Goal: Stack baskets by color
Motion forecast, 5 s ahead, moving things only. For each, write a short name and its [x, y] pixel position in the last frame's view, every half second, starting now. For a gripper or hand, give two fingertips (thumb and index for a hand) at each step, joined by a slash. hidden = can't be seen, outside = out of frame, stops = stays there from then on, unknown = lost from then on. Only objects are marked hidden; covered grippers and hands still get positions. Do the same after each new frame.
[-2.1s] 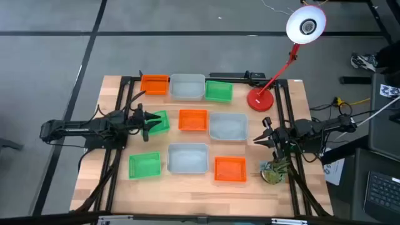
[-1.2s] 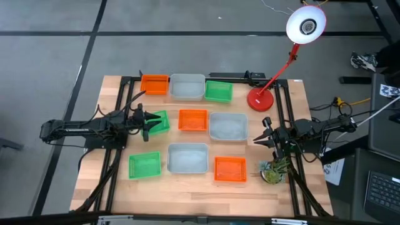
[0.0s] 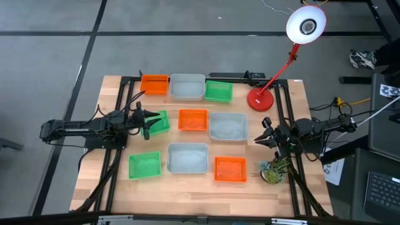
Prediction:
gray plastic basket: [229, 126] [229, 126] [229, 126] [229, 126] [229, 126] [229, 126] [229, 126] [223, 120] [209, 103] [191, 77] [186, 73]
robot's left gripper: [160, 114]/[161, 118] [160, 115]/[161, 119] [152, 103]/[153, 107] [153, 104]/[155, 108] [156, 106]/[158, 110] stops
robot's right gripper: [255, 142]/[255, 140] [263, 136]/[263, 133] [249, 106]/[250, 104] [229, 112]/[229, 111] [223, 119]/[223, 117] [225, 115]/[225, 112] [227, 116]/[227, 111] [229, 117]/[229, 115] [226, 108]/[226, 108] [197, 54]/[197, 54] [192, 63]/[192, 63]

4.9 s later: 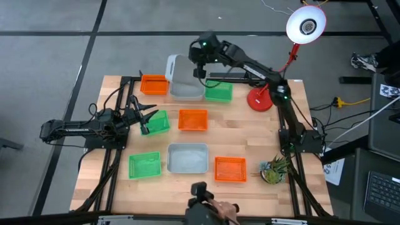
gray plastic basket: [185, 72] [191, 80] [192, 81] [186, 84] [186, 84] [186, 84] [186, 84] [186, 83] [185, 82] [183, 81] [186, 82]
hand on the right: [211, 211]/[208, 199] [216, 211]/[213, 199] [216, 211]/[214, 197] [214, 211]/[212, 196] [198, 216]/[196, 197] [196, 216]/[193, 199] [200, 214]/[197, 196] [204, 210]/[202, 193] [205, 211]/[203, 196] [207, 212]/[204, 198] [210, 210]/[208, 198]
robot's right gripper: [190, 59]/[190, 59] [196, 66]/[196, 66] [196, 69]/[197, 67] [194, 69]/[195, 64] [184, 70]/[184, 66] [182, 67]/[182, 64] [185, 71]/[185, 68] [188, 71]/[188, 67] [189, 70]/[189, 69] stops

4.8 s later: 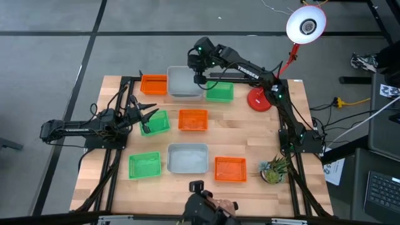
gray plastic basket: [186, 81] [188, 84] [188, 84] [188, 85] [188, 87] [189, 89] stops
robot's right gripper: [191, 68]/[191, 68] [192, 71]/[192, 71] [192, 71]/[192, 71] [193, 75]/[193, 74] [192, 79]/[192, 75] [193, 76]/[193, 75] [194, 77]/[194, 77] [194, 78]/[194, 75] [199, 119]/[197, 117] [219, 142]/[218, 140] [227, 145]/[227, 142]

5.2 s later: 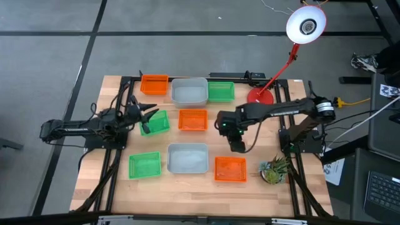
orange plastic basket: [193, 120] [193, 120] [193, 120] [193, 120] [177, 116] [175, 117] [175, 117] [175, 117] [175, 117] [174, 117] [171, 111]
green plastic basket: [154, 123] [154, 123] [154, 123] [154, 123] [145, 124] [142, 125] stops
robot's left gripper: [157, 105]/[158, 108] [157, 104]/[159, 108] [157, 104]/[159, 108] [157, 102]/[159, 106] [157, 102]/[159, 106] [161, 111]/[163, 115] [164, 112]/[164, 116] [171, 117]/[171, 121] [170, 122]/[170, 126] [175, 123]/[174, 128] [171, 119]/[171, 119]
robot's right gripper: [230, 141]/[229, 137] [221, 140]/[220, 136] [228, 154]/[228, 151] [217, 137]/[218, 133] [190, 123]/[191, 119] [218, 128]/[218, 124] [245, 129]/[245, 125] [247, 131]/[248, 127] stops

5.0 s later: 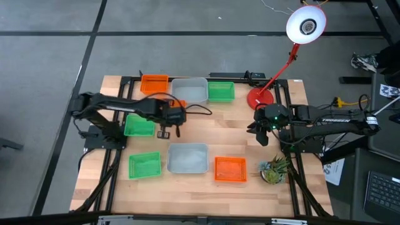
orange plastic basket: [171, 111] [154, 87] [150, 80] [154, 83] stops
green plastic basket: [140, 125] [140, 125] [140, 125] [140, 125] [140, 125] [140, 125] [147, 125] [166, 126] [184, 127] [199, 126] [216, 124]
hand on the left: outside outside [116, 221]/[115, 214] [119, 219]/[122, 210] [121, 219]/[125, 209] outside outside outside outside outside outside
robot's left gripper: [171, 119]/[171, 119] [150, 97]/[150, 97] [151, 85]/[151, 85] [155, 88]/[155, 88] [157, 89]/[157, 90] [156, 86]/[156, 90] [140, 116]/[140, 119] [192, 117]/[192, 119] [163, 125]/[163, 125] [190, 126]/[190, 126] [192, 135]/[192, 135]

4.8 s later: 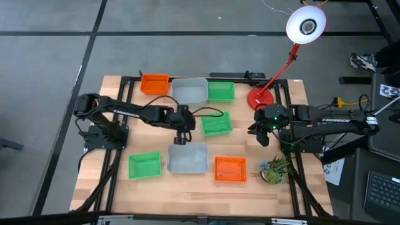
gray plastic basket: [188, 158] [188, 158] [188, 159] [187, 159] [186, 159] [185, 159] [186, 143] [189, 117] [191, 90] [191, 86] [188, 84]
hand on the left: outside outside outside outside outside outside outside outside [161, 212]/[165, 201] [160, 211]/[163, 199] [155, 208]/[157, 196]
robot's left gripper: [191, 127]/[191, 127] [192, 132]/[192, 136] [193, 135]/[193, 141] [194, 140]/[193, 145] [193, 145]/[192, 150] [192, 150]/[192, 150] [193, 114]/[193, 114] [192, 72]/[192, 72] [195, 73]/[195, 73] [192, 78]/[192, 78] [188, 72]/[188, 72]

